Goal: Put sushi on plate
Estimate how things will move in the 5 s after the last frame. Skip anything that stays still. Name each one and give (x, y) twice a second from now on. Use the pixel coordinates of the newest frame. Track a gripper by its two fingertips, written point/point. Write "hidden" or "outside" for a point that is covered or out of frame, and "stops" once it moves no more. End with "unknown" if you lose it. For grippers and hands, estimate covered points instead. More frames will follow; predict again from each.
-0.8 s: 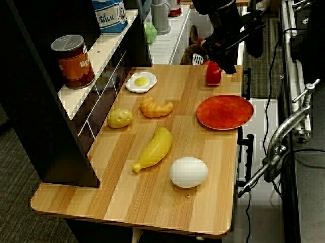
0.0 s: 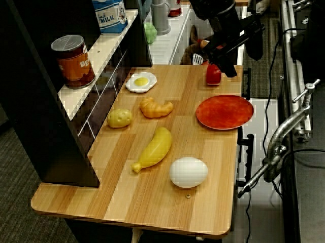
black gripper: (234, 76)/(257, 60) (226, 76)/(249, 61) (220, 68)/(244, 58) (214, 61)/(239, 55) (212, 57)/(237, 55) (210, 53)/(235, 55) (208, 57)/(234, 58) (206, 61)/(232, 62) (205, 66)/(230, 66) (205, 73)/(228, 73) (206, 80)/(226, 80)

